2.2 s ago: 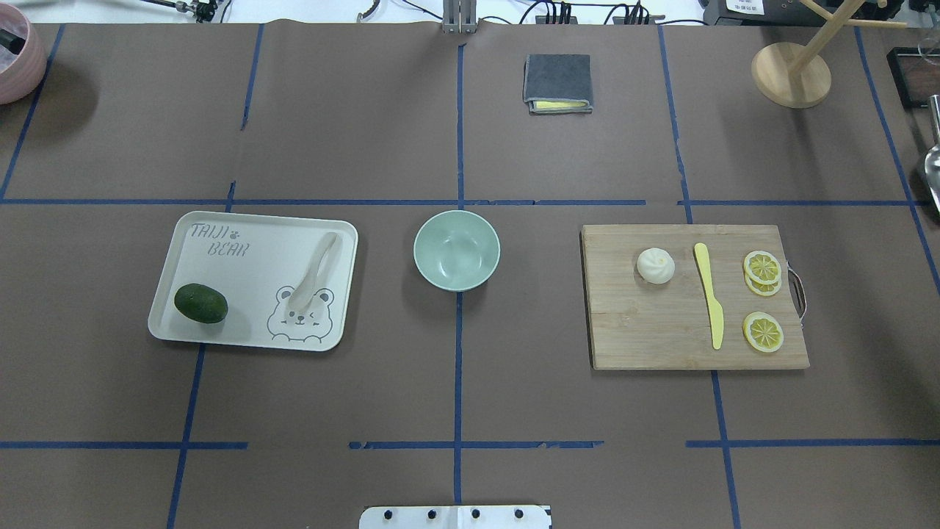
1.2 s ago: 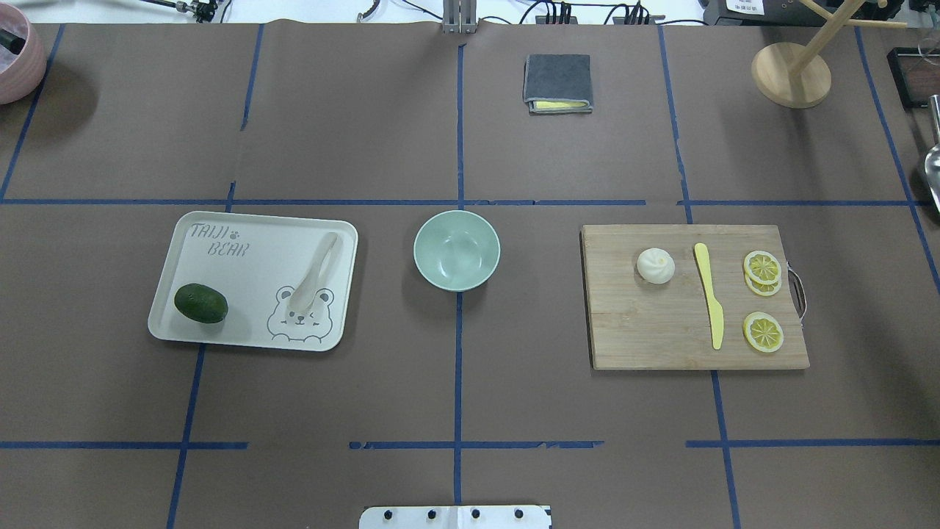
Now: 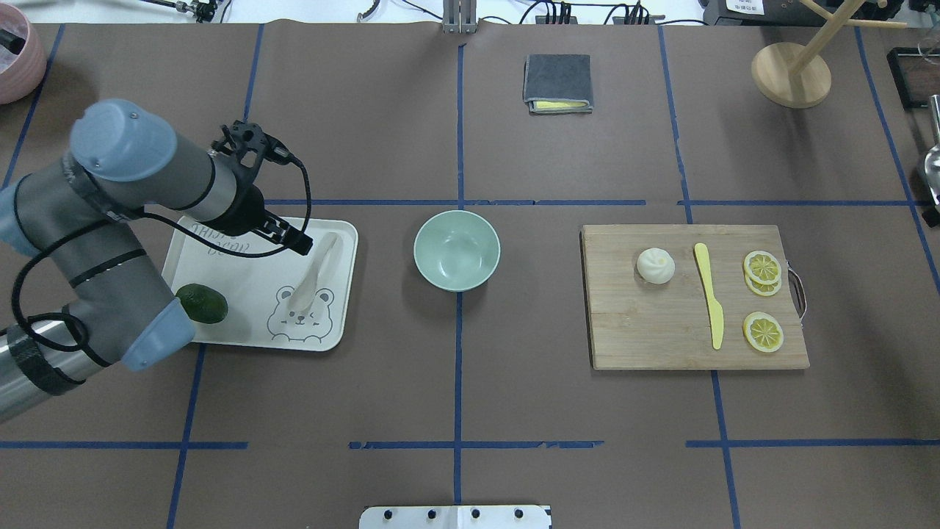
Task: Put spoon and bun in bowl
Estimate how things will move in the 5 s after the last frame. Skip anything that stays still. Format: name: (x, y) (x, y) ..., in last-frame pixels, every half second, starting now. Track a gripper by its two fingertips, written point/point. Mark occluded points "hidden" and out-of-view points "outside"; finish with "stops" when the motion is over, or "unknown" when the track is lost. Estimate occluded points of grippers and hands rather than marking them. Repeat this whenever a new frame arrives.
white ceramic spoon: (313, 273) (313, 273) (312, 273) (311, 269) (320, 263) (372, 236) (446, 213) (461, 229) (464, 241) stops
robot's left gripper: (266, 226)/(308, 249) (293, 258)/(331, 281) (296, 265)/(330, 286) (308, 272)/(322, 281) (316, 268)/(327, 275) (372, 236)/(384, 241) (445, 213)/(458, 217) (462, 231)/(475, 235) (439, 221)/(472, 234) (360, 181)/(405, 197) (282, 159)/(329, 181)
robot's right gripper: (927, 220)/outside (918, 220)/outside (918, 222)/outside (918, 223)/outside (917, 222)/outside (915, 221)/outside (911, 221)/outside (904, 219)/outside (847, 215)/(896, 208) (734, 233)/(786, 231) (638, 242)/(690, 244)

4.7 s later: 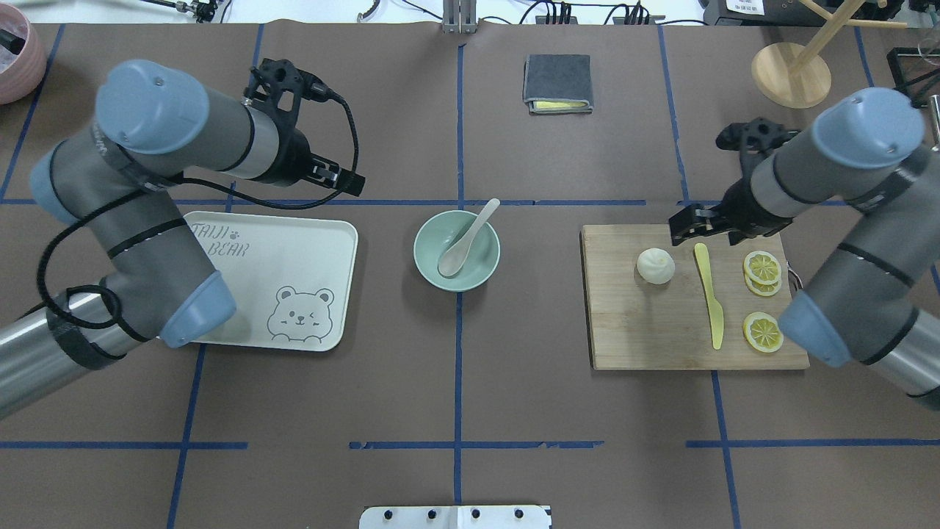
white steamed bun: (655, 266) (655, 266) (655, 267) (629, 263) (554, 250) (511, 249) (487, 254) (470, 259) stops
robot's left gripper: (318, 168)/(364, 187) (278, 158)/(325, 180) (277, 158)/(324, 181) (278, 157)/(325, 179) (264, 156)/(312, 179) (247, 158)/(295, 181) (236, 159)/(286, 183) (192, 158)/(240, 188) (82, 137)/(128, 176) outside outside
robot's right gripper: (681, 239)/(734, 238) (633, 246)/(686, 249) (637, 257)/(673, 259) (649, 262)/(656, 263) (568, 241)/(574, 242) (474, 226)/(478, 228) (444, 243)/(462, 250) (486, 230)/(539, 252) (646, 217)/(701, 230) (815, 210)/(873, 211) (933, 222)/outside

